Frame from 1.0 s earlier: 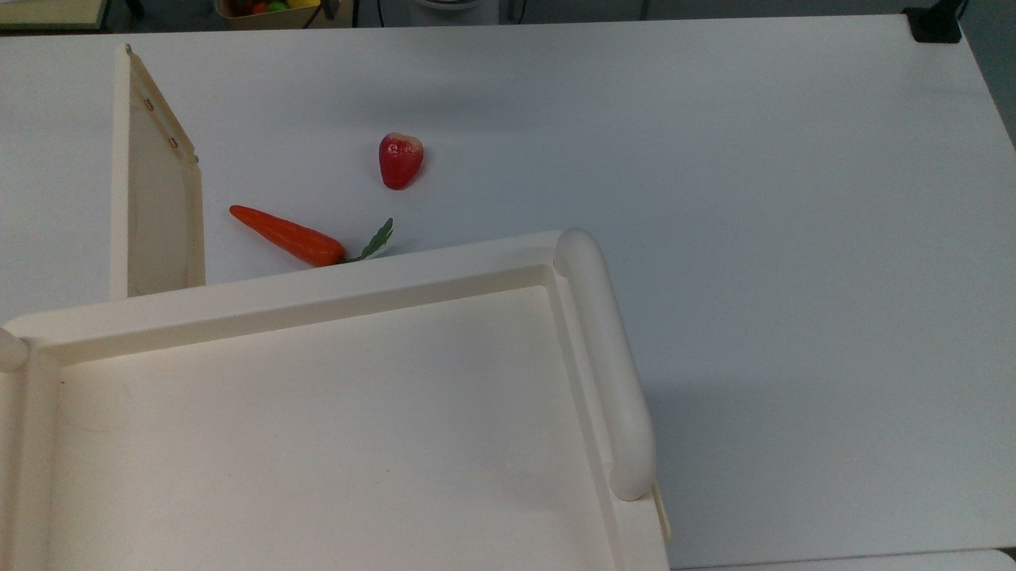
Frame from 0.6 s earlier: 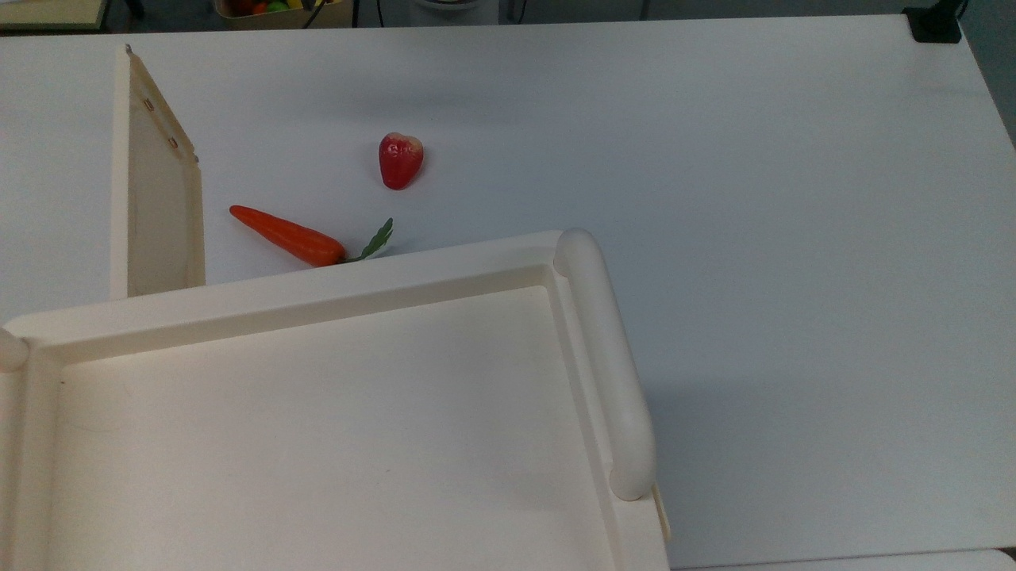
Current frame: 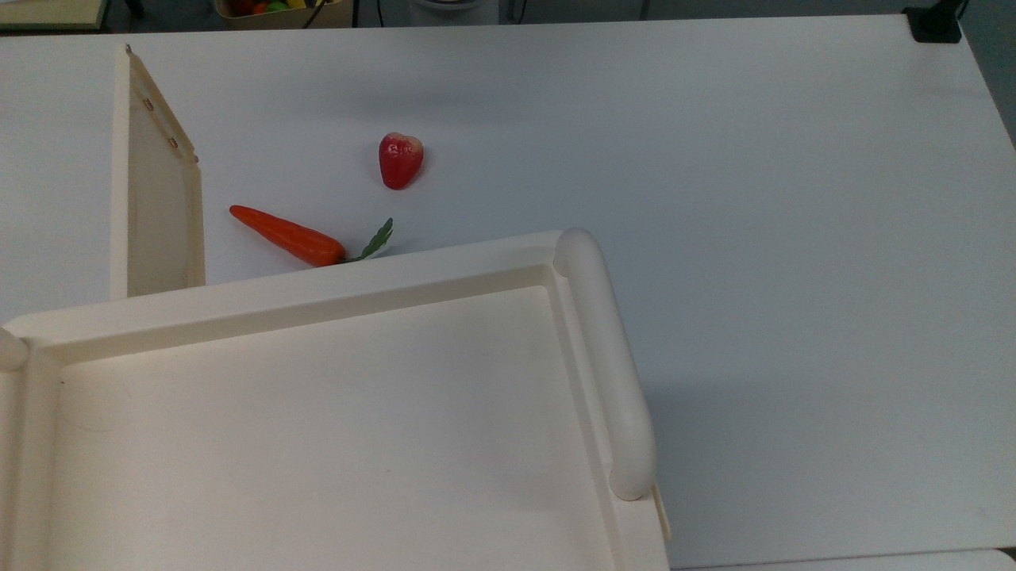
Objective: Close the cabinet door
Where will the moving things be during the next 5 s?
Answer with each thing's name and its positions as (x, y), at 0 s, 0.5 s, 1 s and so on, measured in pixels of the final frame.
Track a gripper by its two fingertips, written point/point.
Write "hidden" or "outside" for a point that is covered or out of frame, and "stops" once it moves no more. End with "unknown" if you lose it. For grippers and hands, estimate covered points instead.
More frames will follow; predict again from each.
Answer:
cream cabinet door: (160, 216) (160, 216) (160, 216) (160, 216) (160, 216) (161, 216) (180, 217) (232, 220) (272, 238) (313, 270) hidden
gripper: outside/(312, 2) outside/(312, 2) outside/(310, 3) (197, 16)/(263, 13) (144, 66)/(162, 65) (109, 160)/(123, 159) (128, 177)/(129, 177) (209, 199)/(210, 198) (311, 216)/(312, 216) (379, 255)/(380, 254) (416, 341)/(417, 341)

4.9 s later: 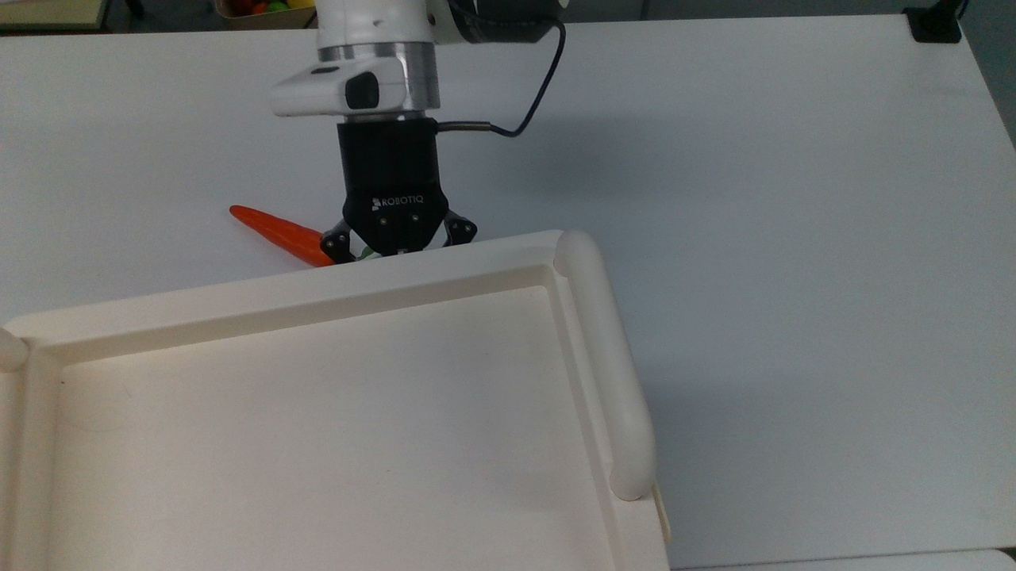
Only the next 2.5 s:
gripper: (410, 335)/(411, 334) (430, 358)/(431, 357) (429, 357)/(430, 357) (392, 292)/(393, 292) (332, 95)/(333, 95) (307, 45)/(341, 53)

